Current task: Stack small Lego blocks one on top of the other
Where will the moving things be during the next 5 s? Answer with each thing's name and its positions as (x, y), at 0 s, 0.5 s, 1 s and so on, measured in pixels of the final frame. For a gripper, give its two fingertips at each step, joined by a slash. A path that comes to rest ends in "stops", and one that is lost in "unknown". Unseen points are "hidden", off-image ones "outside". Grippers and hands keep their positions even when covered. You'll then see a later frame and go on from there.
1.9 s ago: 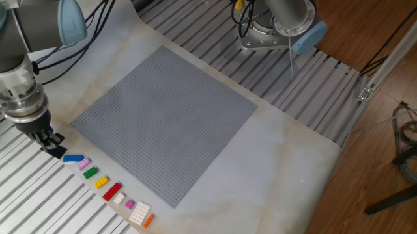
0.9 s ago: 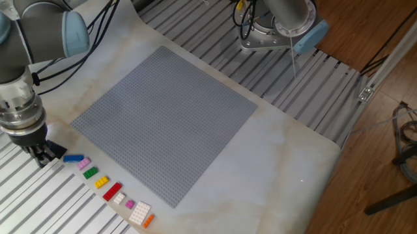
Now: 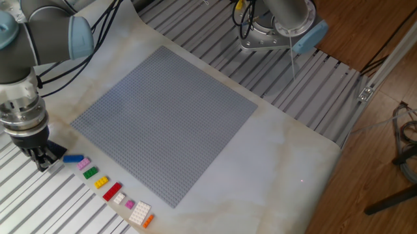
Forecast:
gripper: (44, 170)/(43, 170) (46, 170)/(45, 170) (49, 169)/(48, 169) (51, 167)/(50, 167) (53, 164)/(53, 164) (56, 161)/(55, 161) (57, 156)/(57, 156) (58, 153)/(58, 152) (56, 152)/(56, 152) (51, 138)/(50, 138) (51, 128)/(50, 128)

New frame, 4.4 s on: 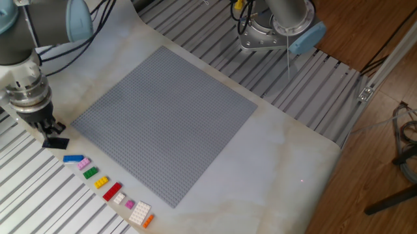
black Lego plate: (55, 143) (55, 143) (55, 143) (55, 143) (55, 146) (54, 151) stops
gripper: (50, 141)/(50, 141) (51, 129)/(50, 129) (53, 129)/(52, 129) (52, 132)/(52, 132) (51, 136)/(50, 136) (51, 143)/(50, 142) (51, 139)/(50, 139) (49, 142)/(48, 142) (51, 155)/(51, 155) (50, 165)/(50, 165) (50, 169)/(50, 168)

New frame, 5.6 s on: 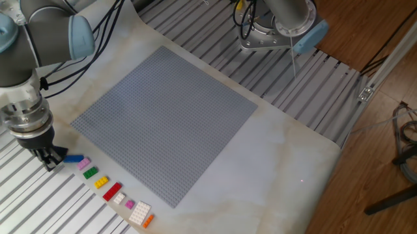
black Lego plate: (54, 151) (54, 151) (54, 151) (54, 151) (55, 148) (55, 145) (55, 141) stops
gripper: (51, 169)/(50, 169) (53, 168)/(53, 167) (57, 165)/(57, 165) (60, 162)/(59, 162) (62, 158)/(61, 158) (63, 153)/(62, 153) (62, 147)/(62, 147) (58, 144)/(58, 143) (46, 138)/(46, 138) (41, 138)/(40, 138) (41, 141)/(41, 140)

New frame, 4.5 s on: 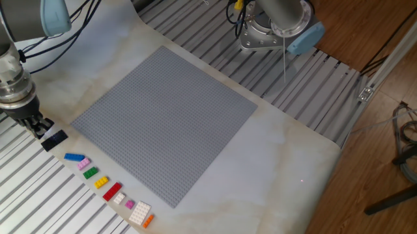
gripper: (41, 138)/(40, 138) (41, 141)/(41, 141) (42, 142)/(42, 142) (44, 142)/(44, 142) (45, 143)/(45, 142) (45, 142)/(45, 142) (46, 140)/(45, 140) (51, 146)/(50, 145) (51, 146)/(51, 146) (52, 143)/(52, 142) (53, 148)/(41, 140)

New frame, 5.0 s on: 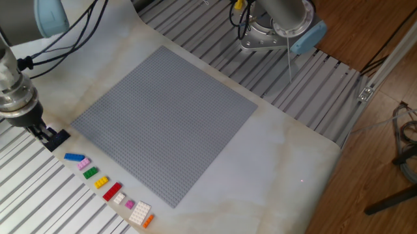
gripper: (53, 148)/(41, 139) (55, 147)/(38, 137) (59, 143)/(42, 132) (63, 139)/(40, 125) (61, 140)/(37, 126) (61, 141)/(36, 128) (62, 145)/(40, 132) (62, 148)/(43, 136) (63, 150)/(47, 138) (64, 150)/(49, 140) (63, 149)/(51, 141)

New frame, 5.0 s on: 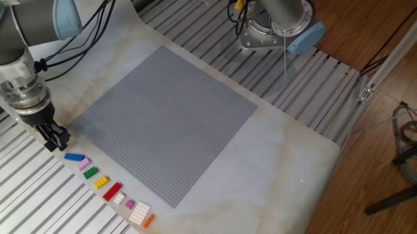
gripper: (63, 149)/(51, 141) (63, 149)/(51, 141) (63, 148)/(51, 140) (63, 148)/(52, 140) (62, 148)/(52, 141) (61, 147)/(52, 142) (56, 143)/(55, 142) (55, 140)/(54, 140) (55, 139)/(54, 139) (56, 137)/(56, 137) (63, 140)/(62, 139)

